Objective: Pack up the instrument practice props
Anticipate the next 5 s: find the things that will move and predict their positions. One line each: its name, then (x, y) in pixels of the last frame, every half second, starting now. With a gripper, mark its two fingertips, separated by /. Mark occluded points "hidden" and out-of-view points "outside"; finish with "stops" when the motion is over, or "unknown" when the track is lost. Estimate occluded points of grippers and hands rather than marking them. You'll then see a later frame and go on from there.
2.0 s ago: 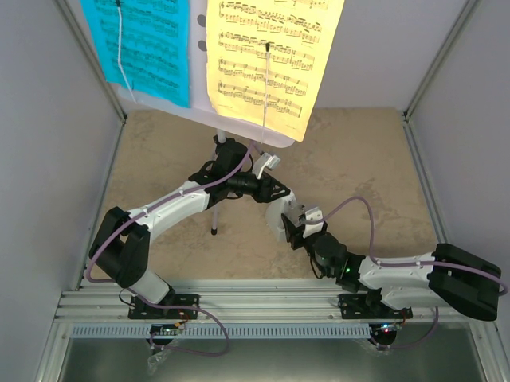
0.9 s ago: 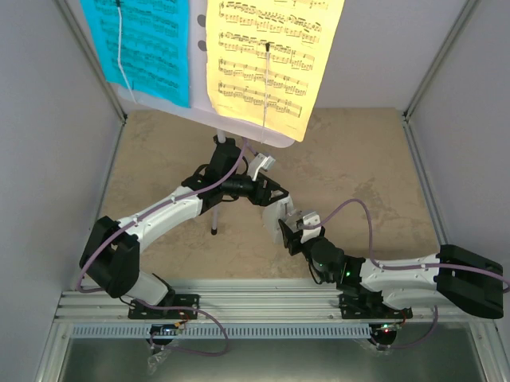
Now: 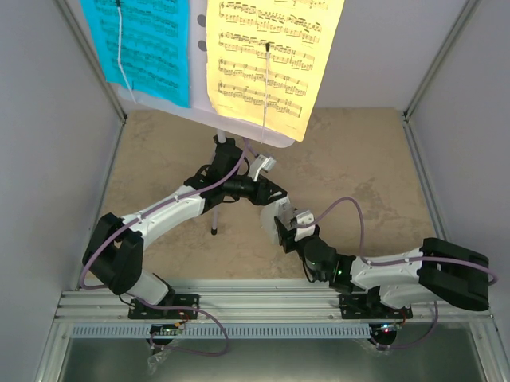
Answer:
robot's left gripper: (281, 190)/(286, 194) (281, 190)/(286, 194) (281, 190)/(286, 194) (281, 190)/(286, 194) (282, 191)/(287, 194) (282, 191)/(287, 195) (282, 191)/(287, 195) (283, 192)/(288, 196) (284, 193)/(289, 198) (283, 192)/(289, 198) (271, 181)/(285, 196)
robot's right gripper: (276, 218)/(294, 211) (275, 217)/(293, 210) (277, 217)/(295, 210) (274, 216)/(292, 209) (275, 215)/(293, 209) (277, 216)/(295, 210) (282, 217)/(301, 211) (282, 216)/(301, 210) (282, 215)/(300, 209) (277, 221)/(305, 209) (282, 217)/(311, 201)

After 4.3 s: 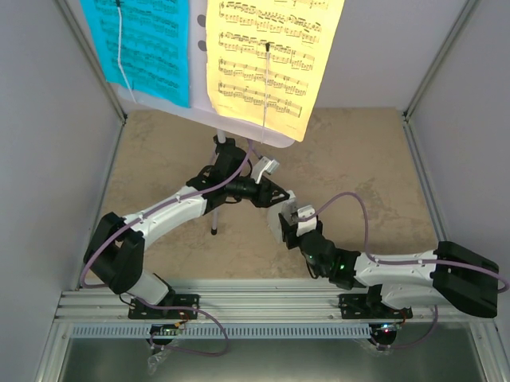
white metronome: (283, 216) (283, 217) (284, 219) (285, 220) (286, 221) (284, 220) (282, 218) (282, 214) (283, 208) (286, 203) (286, 204)
robot's left gripper: (284, 192)/(289, 197) (275, 184)/(285, 194) (278, 185)/(292, 206) (285, 189)/(299, 208) (285, 195)/(295, 208) (275, 191)/(290, 200) (270, 195)/(298, 209) (255, 188)/(278, 202) (258, 194)/(280, 209) (273, 178)/(293, 197) (282, 175)/(296, 196)
robot's right gripper: (280, 214)/(299, 207) (281, 223)/(310, 209) (296, 185)/(329, 172) (326, 173)/(356, 169) (327, 176)/(356, 171) (324, 182)/(352, 180) (307, 218)/(328, 215) (283, 243)/(305, 232) (298, 216)/(323, 211) (308, 206)/(332, 198) (304, 216)/(325, 204)

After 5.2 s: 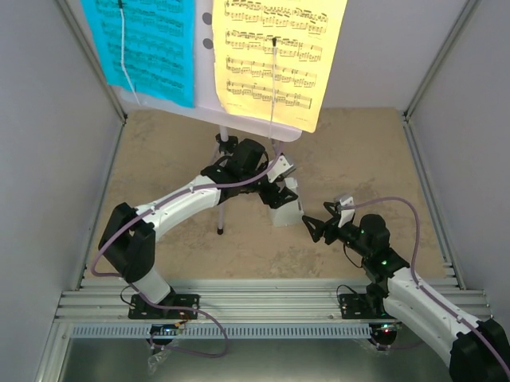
white metronome: (286, 205) (287, 211) (287, 216) (286, 219) (285, 219) (284, 218) (284, 218) (284, 218) (284, 218) (284, 216) (316, 191)
robot's left gripper: (285, 179)/(296, 198) (289, 186)/(295, 198) (289, 194)/(294, 207) (287, 196)/(291, 209) (287, 196)/(291, 209) (286, 196)/(291, 209) (285, 195)/(290, 208) (283, 192)/(291, 213) (246, 170)/(263, 199) (194, 160)/(221, 168) (205, 160)/(224, 165)
robot's right gripper: (303, 217)/(324, 204) (303, 218)/(323, 204) (295, 228)/(314, 215) (287, 242)/(308, 228) (285, 242)/(308, 229) (284, 243)/(306, 231) (286, 239)/(304, 230) (284, 238)/(308, 227) (281, 215)/(307, 200) (278, 208)/(298, 199) (317, 178)/(338, 176)

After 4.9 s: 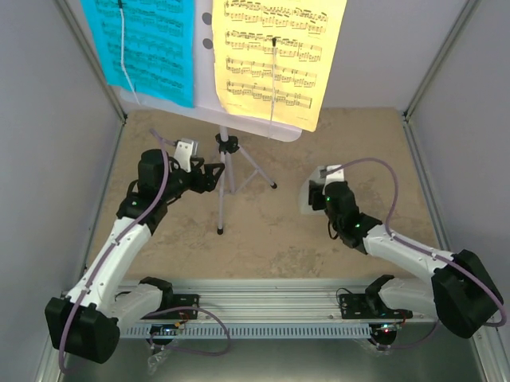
white metronome: (314, 193) (338, 177) stops
perforated tripod music stand: (217, 86) (217, 86) (227, 84) (257, 75) (264, 73) stops
yellow sheet music: (275, 56) (275, 56) (291, 52) (322, 46) (328, 45) (328, 45) (328, 45) (328, 45) (328, 45) (331, 47) (334, 47)
blue sheet music: (143, 43) (143, 43) (152, 47) (188, 40) (197, 38) stops
robot's left gripper: (204, 160)/(223, 166) (224, 166)/(232, 169) (240, 167)/(243, 168) (266, 155)/(268, 157) (249, 143)/(269, 156) (237, 144)/(255, 156) (258, 141)/(274, 155) (290, 131)/(305, 145) (317, 81)/(334, 88) (328, 63)/(344, 67) (336, 64)/(337, 65)
robot's right gripper: (311, 182)/(332, 179) (336, 163)/(362, 165) (338, 158)/(369, 159) (353, 158)/(384, 155) (359, 146)/(389, 141) (351, 89)/(380, 82) (360, 78)/(376, 72) (359, 81)/(367, 77) (358, 71)/(363, 68) (362, 53)/(364, 52) (365, 51)/(365, 51)

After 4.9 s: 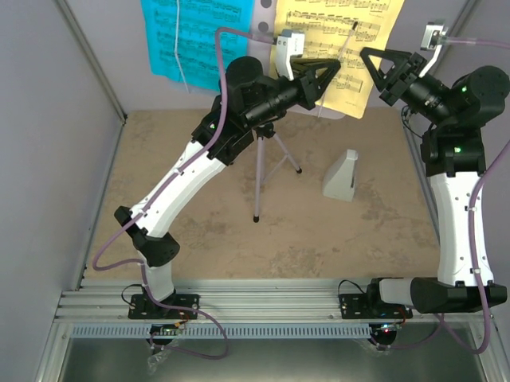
yellow sheet music: (332, 48) (349, 45) (372, 43) (423, 50) (454, 67) (397, 88) (333, 136) (325, 146) (320, 152) (286, 159) (208, 183)
robot's left gripper: (335, 64)/(337, 64) (343, 70)/(343, 70) (335, 67)/(335, 67) (328, 63)/(328, 63) (322, 66)/(337, 75) (314, 82)/(327, 111) (293, 116)/(304, 140) (289, 148)/(292, 161) (288, 158)/(288, 160) (273, 166)/(273, 166) (191, 189)/(191, 189)
robot's right gripper: (364, 51)/(364, 51) (376, 50)/(376, 50) (398, 49)/(398, 49) (453, 67)/(453, 67) (480, 101)/(480, 101) (411, 131)/(412, 130) (362, 166)/(363, 165) (354, 168)/(354, 168) (350, 169)/(350, 169) (341, 181)/(355, 168) (339, 186)/(359, 173)

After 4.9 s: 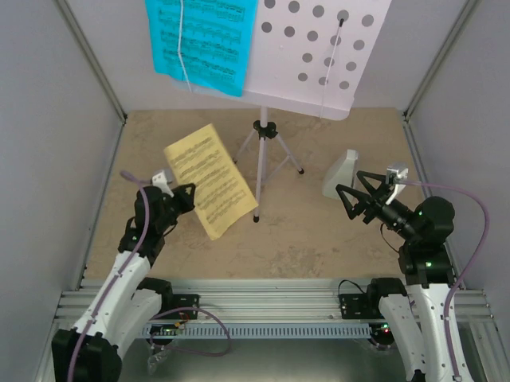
perforated tripod music stand: (267, 74) (267, 74) (267, 74) (267, 74) (267, 74) (267, 74) (266, 75) (279, 77) (298, 82) (283, 89) (293, 84)
yellow sheet music: (210, 181) (190, 203) (175, 201) (181, 199) stops
blue sheet music: (201, 37) (201, 37) (201, 37) (201, 37) (201, 37) (201, 37) (199, 39) (214, 44) (237, 54) (219, 63) (233, 58)
robot's left gripper: (194, 185)/(194, 185) (176, 205)/(176, 205) (158, 209)/(165, 200) (137, 183)/(157, 165) (135, 150)/(165, 146) (140, 168)/(170, 163) stops
robot's right gripper: (339, 186)/(358, 173) (339, 188)/(361, 174) (336, 193)/(357, 178) (328, 192)/(346, 180) (279, 192)/(299, 184) (249, 174)/(267, 166) (255, 166)/(259, 165) (274, 172)/(278, 171) (290, 181)/(293, 178) (287, 184)/(289, 181) (291, 181)/(293, 178)

